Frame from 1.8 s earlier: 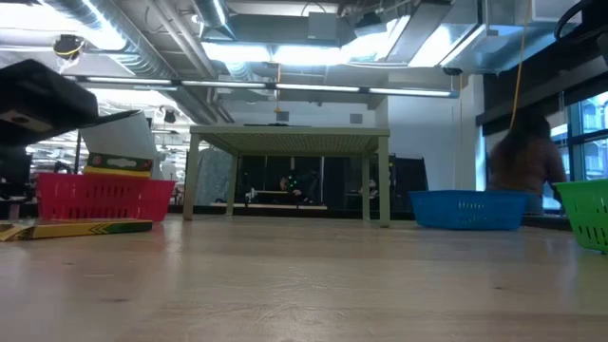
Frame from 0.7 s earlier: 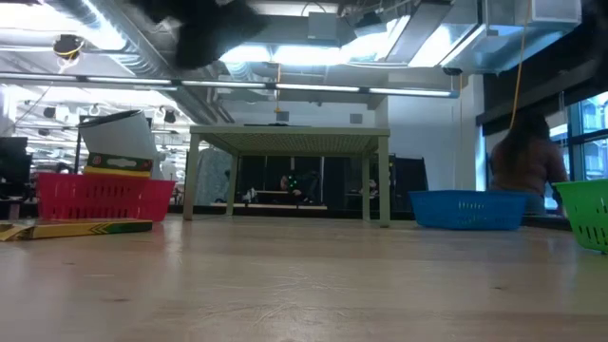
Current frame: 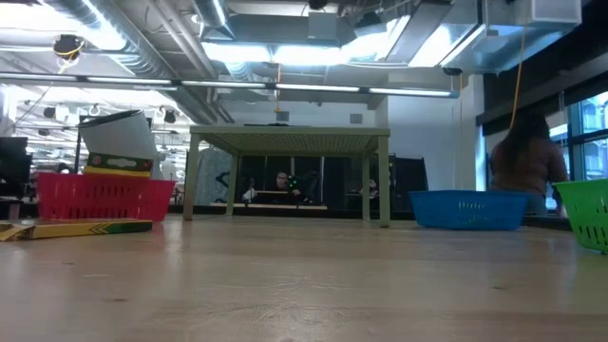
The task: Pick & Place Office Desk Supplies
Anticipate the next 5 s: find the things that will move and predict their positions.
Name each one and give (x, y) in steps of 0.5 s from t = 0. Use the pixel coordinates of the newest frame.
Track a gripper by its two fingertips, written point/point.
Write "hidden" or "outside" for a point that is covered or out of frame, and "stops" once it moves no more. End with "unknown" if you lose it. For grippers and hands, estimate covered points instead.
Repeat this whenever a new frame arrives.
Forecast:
robot's left gripper: outside outside outside outside outside outside outside outside outside outside (310, 4)/outside
robot's right gripper: outside (374, 17)/(383, 32) outside/(355, 11) outside/(349, 13) (344, 2)/(344, 4) (350, 13)/(350, 14) (432, 93)/(432, 93) outside outside outside outside

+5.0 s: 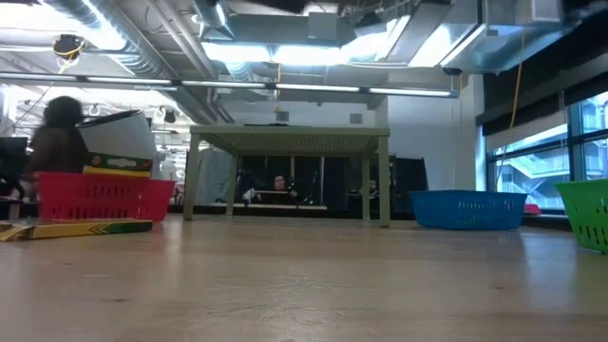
yellow Crayola crayon box: (76, 229) (76, 229) (76, 229) (76, 229) (76, 229) (76, 229) (76, 229) (77, 229) (80, 229) (86, 229) (94, 228)
robot's left gripper: (310, 4)/outside (61, 134)/(44, 129) outside outside (13, 206)/(13, 192) (1, 224)/(3, 211) outside outside outside (6, 246)/(10, 241) (18, 233)/(18, 233)
robot's right gripper: outside (492, 55)/(497, 65) (390, 54)/(401, 66) (377, 72)/(389, 81) (376, 83)/(389, 90) (371, 132)/(383, 132) stops

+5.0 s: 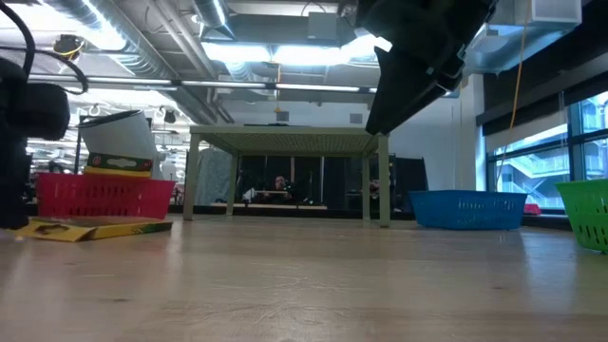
yellow Crayola crayon box: (94, 228) (115, 213) (139, 200) (176, 191) (194, 185) (193, 182) (193, 179) (196, 175) (209, 168) (208, 160) (196, 144)
robot's left gripper: (18, 233)/(18, 233) (49, 190)/(49, 190) (92, 176)/(92, 176) (139, 159)/(139, 159) (169, 141)/(169, 141) (181, 124)/(181, 124) (182, 123)/(182, 123) (170, 123)/(170, 120) (156, 132)/(146, 113) (179, 81)/(158, 65) (186, 123)/(166, 108)
robot's right gripper: (371, 131)/(382, 131) (328, 118)/(337, 116) (234, 140)/(252, 132) (190, 163)/(216, 143) (189, 171)/(219, 151) (197, 176)/(226, 158) (209, 180)/(225, 167) (206, 175)/(210, 172) (235, 160)/(238, 161) (238, 155)/(241, 157) (219, 130)/(222, 132)

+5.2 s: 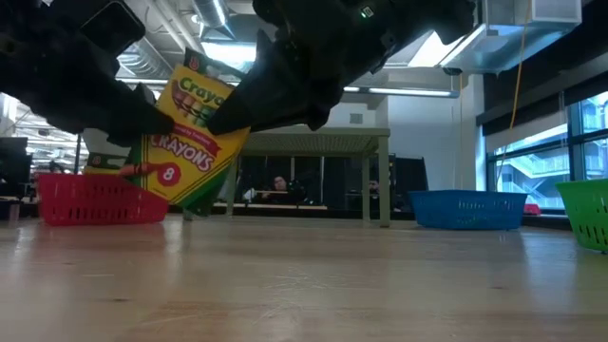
yellow Crayola crayon box: (190, 136) (210, 113) (230, 91) (250, 68) (257, 74) (210, 53) (176, 50) (159, 14) (148, 34) (138, 72) (129, 107)
robot's left gripper: (190, 140)/(172, 129) (189, 128)/(187, 126) (196, 127)/(194, 124) (248, 68)/(248, 64) (262, 70)/(263, 66) (208, 57)/(210, 56) (176, 60)/(178, 60) (154, 16)/(155, 13) outside (189, 28)/(189, 25) (129, 111)/(130, 110)
robot's right gripper: (218, 128)/(221, 130) (217, 127)/(220, 129) (253, 126)/(258, 136) (354, 33)/(356, 44) outside outside/(382, 3) outside/(385, 6) outside/(385, 7) (373, 8)/(375, 18) (365, 17)/(369, 25) (368, 17)/(370, 27)

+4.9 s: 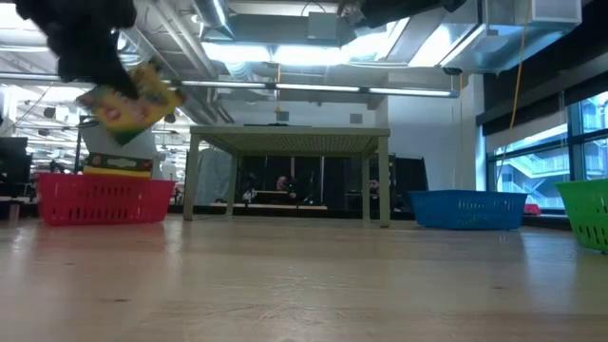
yellow Crayola crayon box: (131, 103) (118, 125) (106, 148) hidden hidden hidden hidden hidden hidden hidden hidden
red plastic basket: (105, 199) (105, 199) (105, 199) (105, 199) (105, 199) (105, 196) (106, 192) (106, 192) (96, 198) (88, 198) (82, 198)
robot's left gripper: (143, 96)/(144, 94) (102, 140)/(104, 140) (103, 162)/(104, 163) (104, 166)/(106, 167) (108, 145)/(110, 145) (80, 131)/(67, 128) (45, 180)/(31, 185) (39, 183)/(23, 187) (61, 178)/(41, 182) (55, 194)/(32, 200) (75, 172)/(54, 178)
robot's right gripper: (367, 17)/(369, 26) (368, 17)/(371, 27) (368, 17)/(370, 27) (374, 13)/(375, 26) outside/(413, 22) outside/(425, 19) stops

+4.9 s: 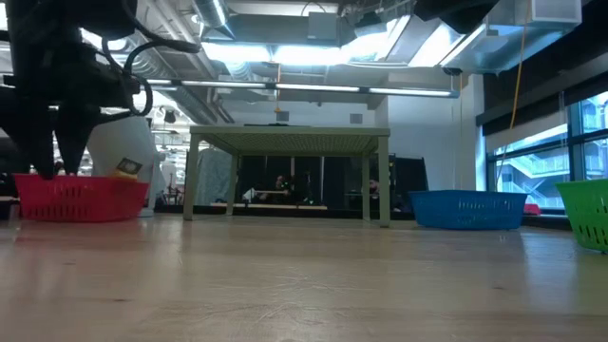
red plastic basket: (82, 198) (82, 198) (82, 196) (87, 190) (141, 107) (256, 42) (244, 74) (233, 106) (230, 112) stops
yellow Crayola crayon box: (115, 184) (115, 184) (116, 181) (125, 174) (163, 74) hidden hidden (250, 99) (252, 107) stops
robot's left gripper: (71, 175)/(49, 181) (80, 172)/(62, 180) (76, 188)/(67, 193) (80, 183)/(79, 183) (117, 77)/(117, 77) (229, 1)/(229, 1) (268, 61)/(268, 61) (234, 96)/(234, 96) (236, 104)/(235, 106) (239, 96)/(237, 99) (256, 72)/(254, 75)

